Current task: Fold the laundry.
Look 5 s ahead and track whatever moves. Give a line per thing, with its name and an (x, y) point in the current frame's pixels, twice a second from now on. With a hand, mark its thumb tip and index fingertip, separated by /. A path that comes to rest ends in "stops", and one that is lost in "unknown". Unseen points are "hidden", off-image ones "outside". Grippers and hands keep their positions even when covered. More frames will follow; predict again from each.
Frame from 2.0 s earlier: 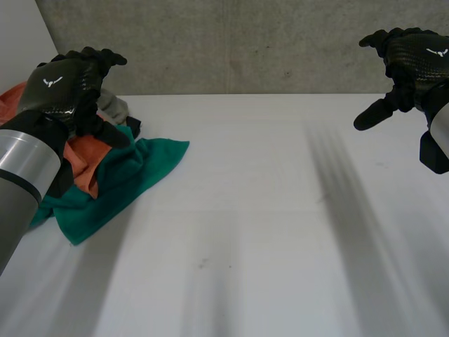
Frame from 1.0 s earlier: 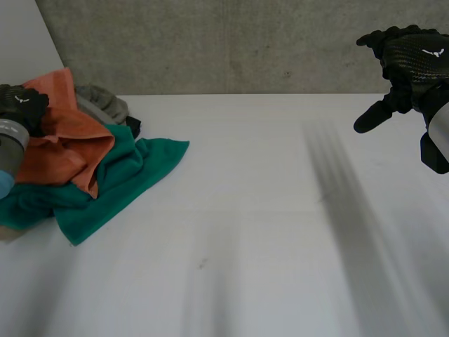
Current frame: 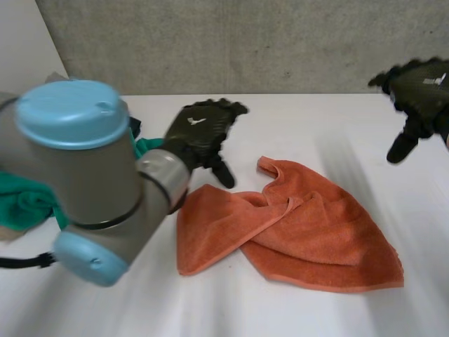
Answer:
orange towel: (295, 228) (295, 228) (300, 230) (257, 173) (214, 116) (194, 124) (236, 115) (259, 107) (261, 169) (224, 178) (186, 175)
left robot hand: (231, 185)/(246, 111) (196, 279)/(213, 215) (210, 238)/(215, 214) outside outside outside (109, 48)/(117, 28) (128, 41)/(134, 32) (141, 124)/(148, 108) (139, 128)/(145, 111) (134, 111)/(139, 93)
right robot hand: (392, 159)/(370, 84) (356, 220)/(317, 162) (303, 204)/(272, 173) (300, 171)/(273, 126) (296, 137)/(274, 79) (307, 138)/(298, 119) (402, 75)/(389, 56) (401, 86)/(387, 55) (378, 174)/(349, 124) (359, 172)/(331, 115) (335, 164)/(312, 104)

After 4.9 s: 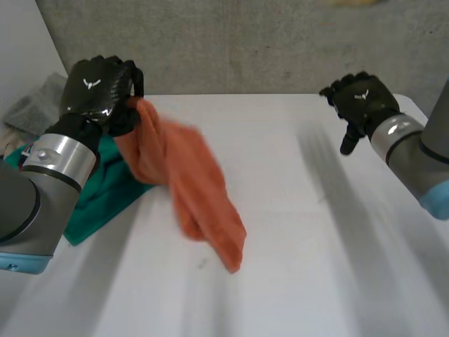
orange towel: (187, 176) (182, 171) (174, 147) (167, 140) (160, 133) (196, 160) (232, 187) (261, 207) (259, 202) (257, 197) (256, 186)
left robot hand: (135, 116)/(140, 98) (133, 91)/(138, 72) (134, 60)/(140, 34) (119, 29)/(125, 1) outside outside outside (153, 147)/(163, 125) (149, 139)/(158, 118) (144, 132)/(152, 110) (141, 119)/(148, 97)
right robot hand: (344, 152)/(321, 93) (298, 211)/(273, 150) (241, 227)/(233, 212) (286, 199)/(269, 136) (229, 211)/(223, 195) (277, 217)/(268, 199) (325, 223)/(313, 203) (363, 226)/(348, 203) (363, 219)/(346, 186) (362, 212)/(343, 169) (349, 237)/(330, 190)

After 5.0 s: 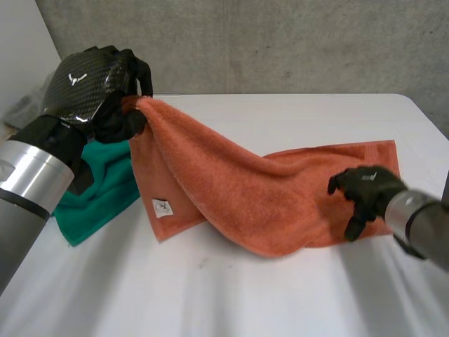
orange towel: (256, 186) (246, 163) (275, 200) (294, 61) (292, 186) (294, 185) (292, 182) (286, 131) (276, 48) (267, 134) (272, 199)
left robot hand: (141, 119)/(148, 97) (138, 83)/(145, 59) (161, 150)/(168, 132) (134, 40)/(140, 32) (162, 170)/(168, 155) (154, 159)/(160, 143) (141, 173)/(147, 156) (127, 125)/(133, 110) (112, 36)/(117, 24) (136, 148)/(142, 135) (132, 220)/(147, 200)
right robot hand: (349, 237)/(330, 190) (333, 224)/(321, 204) (403, 168)/(387, 156) (414, 48)/(402, 31) (388, 208)/(353, 161) (434, 240)/(408, 186) outside outside outside (415, 186)/(403, 172) (437, 218)/(419, 202)

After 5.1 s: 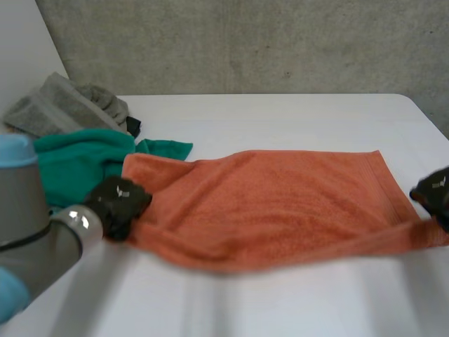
orange towel: (274, 207) (265, 183) (265, 180) (264, 180) (262, 179) (273, 182) (317, 197) (285, 197) (261, 193) (247, 190) (246, 198)
left robot hand: (129, 228)/(146, 206) (143, 157)/(152, 129) (149, 142)/(165, 87) (149, 156)/(169, 100) (136, 136)/(153, 73) (148, 142)/(161, 82) (148, 142)/(163, 76) (156, 148)/(173, 82) (164, 154)/(183, 88) (180, 167)/(197, 102) (226, 200)/(238, 140)
right robot hand: (442, 226)/(423, 209) (391, 139)/(382, 115) (390, 134)/(375, 82) (401, 190)/(377, 139) (401, 202)/(379, 152) (404, 197)/(392, 169) (441, 153)/(438, 128) (335, 182)/(313, 134) (264, 206)/(236, 164) (234, 217)/(209, 191) (272, 199)/(255, 149)

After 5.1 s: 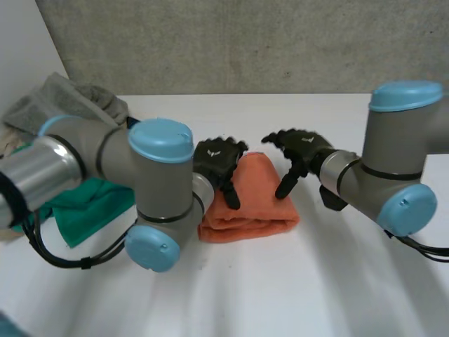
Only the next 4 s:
orange towel: (246, 199) (243, 199) (240, 198) (278, 187) (344, 170) (404, 155) (437, 151) (441, 154) (441, 154)
left robot hand: (235, 206)/(246, 147) (205, 201)/(225, 144) (242, 185)/(287, 119) (260, 177)/(316, 106) (264, 174)/(322, 100) (270, 170)/(330, 93) (275, 161)/(337, 81) (244, 157)/(296, 80) (97, 109)/(108, 41)
right robot hand: (280, 195)/(264, 140) (293, 209)/(277, 158) (274, 215)/(263, 180) (309, 202)/(299, 171) (381, 176)/(369, 141) (439, 156)/(424, 118) outside outside (332, 151)/(298, 93)

